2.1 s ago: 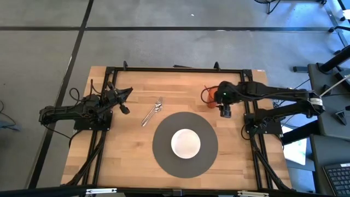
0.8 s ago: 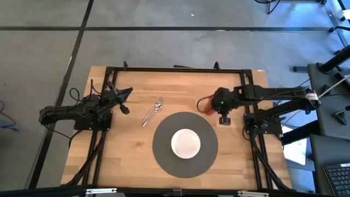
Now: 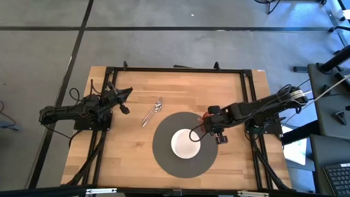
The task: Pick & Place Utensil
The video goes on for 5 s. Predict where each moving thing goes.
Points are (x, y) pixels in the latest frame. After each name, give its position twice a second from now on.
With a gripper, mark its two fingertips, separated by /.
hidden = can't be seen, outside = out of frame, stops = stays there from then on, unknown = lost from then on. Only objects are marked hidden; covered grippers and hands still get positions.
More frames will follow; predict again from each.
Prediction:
robot's left gripper: (133, 89)/(133, 89) (133, 89)/(133, 89) (133, 89)/(133, 89) (133, 89)/(133, 89) (133, 89)/(133, 89) (133, 89)/(133, 89) (133, 89)/(133, 89) (135, 92)/(135, 93) (143, 99)/(143, 99) (150, 97)/(150, 97) (152, 112)/(153, 113)
robot's right gripper: (210, 129)/(209, 128) (209, 130)/(208, 127) (211, 123)/(210, 119) (227, 107)/(227, 107) (229, 107)/(229, 107) (226, 108)/(226, 108) (223, 110)/(223, 110) stops

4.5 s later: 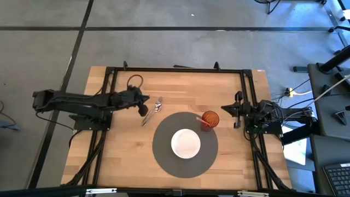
robot's left gripper: (150, 97)/(150, 97) (152, 112)/(153, 113) (156, 113)/(158, 117) (154, 112)/(156, 115) (153, 114)/(155, 116) (154, 117)/(155, 120) (155, 120)/(155, 120) (162, 122)/(162, 122) (177, 134)/(177, 134) (175, 136)/(175, 137) (177, 136)/(177, 138)

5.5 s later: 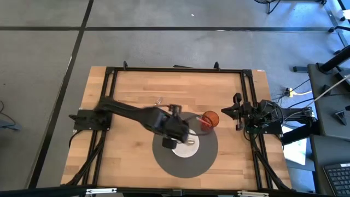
metal fork: (152, 109) (152, 109) (152, 109) (152, 109) (152, 109) (152, 109) (152, 109) (152, 109) (152, 109) (154, 110) (158, 114)
robot's left gripper: (180, 124)/(179, 126) (161, 111)/(161, 111) (150, 108)/(150, 108) (150, 104)/(150, 104) (142, 100)/(142, 100) (148, 102)/(148, 102) (153, 102)/(154, 103) (151, 103)/(155, 107) (153, 107)/(155, 111) (153, 108)/(155, 110) (156, 105)/(156, 105)

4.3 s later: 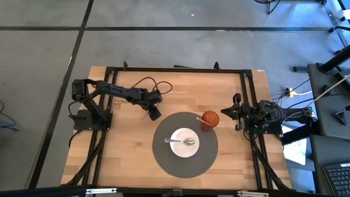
metal fork: (152, 109) (156, 112) (160, 116) (177, 129) (179, 140) stops
robot's left gripper: (152, 107)/(155, 111) (155, 108)/(155, 108) (159, 107)/(159, 107) (176, 119)/(176, 119) (180, 132)/(180, 132) (180, 133)/(179, 134) (180, 132)/(179, 134) (175, 122)/(175, 122) (142, 113)/(142, 113) (129, 98)/(129, 98) (136, 107)/(136, 107)

